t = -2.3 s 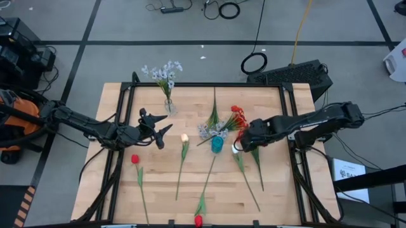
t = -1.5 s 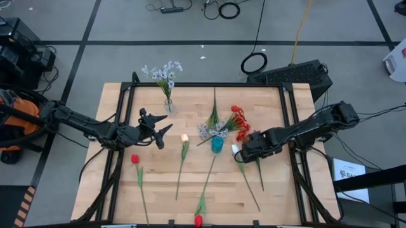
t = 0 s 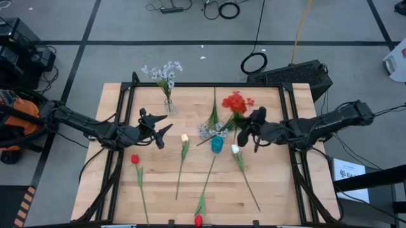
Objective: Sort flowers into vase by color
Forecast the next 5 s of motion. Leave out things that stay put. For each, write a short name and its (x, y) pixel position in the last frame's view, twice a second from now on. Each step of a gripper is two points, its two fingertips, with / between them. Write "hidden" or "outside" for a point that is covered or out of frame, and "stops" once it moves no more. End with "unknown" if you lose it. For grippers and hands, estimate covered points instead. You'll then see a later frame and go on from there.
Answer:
red flower bunch: (237, 111) (228, 116) (219, 121) (215, 125) (213, 128) (215, 129) (221, 129) stops
robot's left gripper: (168, 116)/(173, 125) (168, 116)/(173, 124) (168, 116)/(173, 124) (168, 116)/(173, 124) (168, 116)/(173, 124) (168, 116)/(173, 124) (168, 116)/(173, 124) (168, 117)/(173, 125) (179, 124)/(184, 128) (181, 136)/(188, 138) (180, 150)/(186, 152)
robot's right gripper: (234, 119)/(234, 119) (223, 117)/(223, 117) (215, 123)/(216, 123) (210, 132)/(210, 131) (211, 134)/(212, 133) (212, 135)/(214, 130) (224, 133)/(226, 127) (241, 136)/(244, 132) (256, 138)/(257, 137) stops

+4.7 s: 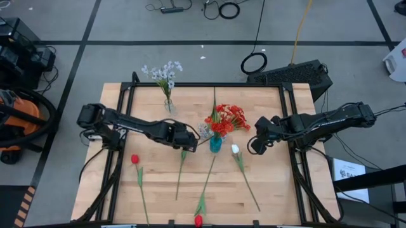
cream tulip: (183, 158) (183, 158) (182, 142) (170, 113) (160, 79) (165, 69) (162, 68) (162, 72) (162, 79) stops
robot's left gripper: (181, 143)/(188, 145) (179, 151)/(185, 154) (179, 154)/(180, 154) (168, 96)/(169, 96) (170, 77)/(170, 78) (169, 71)/(169, 71) (161, 66)/(161, 67) (164, 73)/(164, 74) (160, 77)/(165, 80) (155, 79)/(160, 83) (157, 91)/(161, 94)
robot's right gripper: (257, 137)/(258, 136) (257, 137)/(257, 136) (256, 134)/(256, 133) (255, 133)/(255, 132) (248, 127)/(249, 126) stops

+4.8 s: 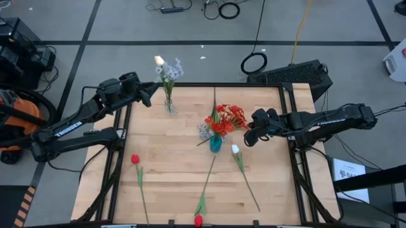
red tulip: (203, 199) (203, 199) (203, 199) (203, 199) (203, 199) (203, 199) (203, 199) (203, 199) (203, 199) (203, 199) (208, 191)
robot's left gripper: (154, 83)/(158, 87) (162, 101)/(167, 104) (174, 115)/(180, 119) (162, 139)/(170, 140) (160, 155)/(168, 157) (160, 154)/(168, 156) (159, 158)/(166, 160) (159, 157)/(166, 161) (160, 155)/(166, 161) (157, 161)/(163, 168) (155, 167)/(160, 174)
robot's right gripper: (248, 125)/(249, 124) (248, 125)/(249, 124) (249, 125)/(249, 125) (249, 128)/(249, 127) (252, 134)/(252, 133) (252, 138)/(253, 137) (251, 143)/(251, 143) (233, 170)/(233, 170) (207, 185)/(207, 184) (206, 196)/(202, 194) (205, 197)/(205, 196)

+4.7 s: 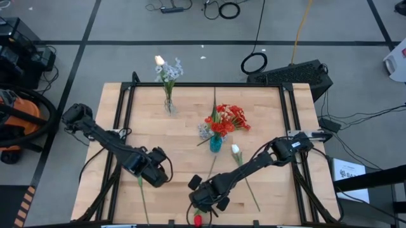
red tulip: (203, 199) (211, 186) (219, 172) (225, 159) (225, 148) (226, 137) (223, 132) (217, 135) (217, 137) (221, 138) (221, 138)
robot's left gripper: (156, 163)/(161, 170) (157, 169)/(162, 176) (156, 176)/(161, 183) (160, 171)/(164, 178) (174, 162)/(177, 170) (179, 157)/(182, 165) stops
robot's right gripper: (206, 197)/(203, 194) (207, 193)/(207, 193) (221, 184)/(221, 184) (229, 151)/(229, 151) (229, 136)/(229, 136) (223, 131)/(223, 131) (219, 131)/(219, 131) (215, 136)/(215, 136) (214, 138)/(214, 138) (218, 141)/(219, 137) (242, 145)/(243, 141)

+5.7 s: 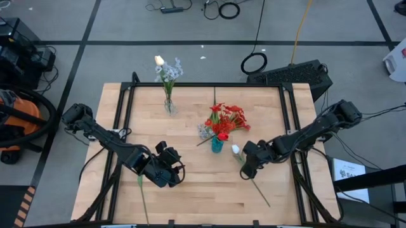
white tulip: (246, 168) (250, 157) (254, 145) (249, 131) (220, 150) (203, 150) (202, 146) (193, 132) (170, 101) (162, 85) (161, 78)
robot's left gripper: (181, 157)/(185, 166) (181, 157)/(185, 166) (184, 154)/(188, 162) (206, 150)/(207, 160) (212, 150)/(212, 162) (212, 152)/(211, 163) (211, 158)/(211, 159) (209, 155)/(209, 155) (181, 112)/(181, 112) (169, 91)/(169, 91) (166, 83)/(166, 83)
robot's right gripper: (246, 164)/(248, 161) (245, 171)/(247, 168) (254, 158)/(254, 158) (250, 138)/(250, 138) (221, 158)/(221, 158) (207, 156)/(207, 156) (203, 155)/(203, 153) (212, 145)/(211, 138) (241, 118)/(243, 112) (249, 109)/(252, 106) (244, 110)/(247, 108)

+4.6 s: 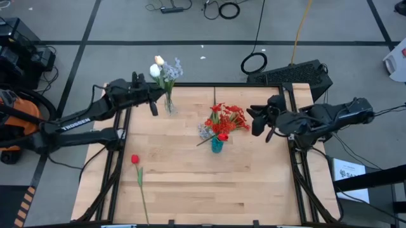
robot's left gripper: (169, 88)/(169, 88) (166, 82)/(166, 82) (169, 84)/(169, 84) (169, 89)/(170, 90) (165, 90)/(167, 94) (157, 86)/(160, 90) (156, 88)/(159, 92) (159, 93)/(161, 98) (177, 104)/(179, 109) (200, 91)/(201, 97) (213, 90)/(211, 95)
robot's right gripper: (248, 109)/(251, 107) (244, 109)/(247, 107) (244, 109)/(247, 107) (241, 111)/(244, 109) (242, 106)/(246, 104) (246, 106)/(250, 106) (256, 113)/(260, 113) (261, 113)/(264, 113) (257, 125)/(257, 125) (255, 128)/(255, 128) (253, 127)/(253, 127)

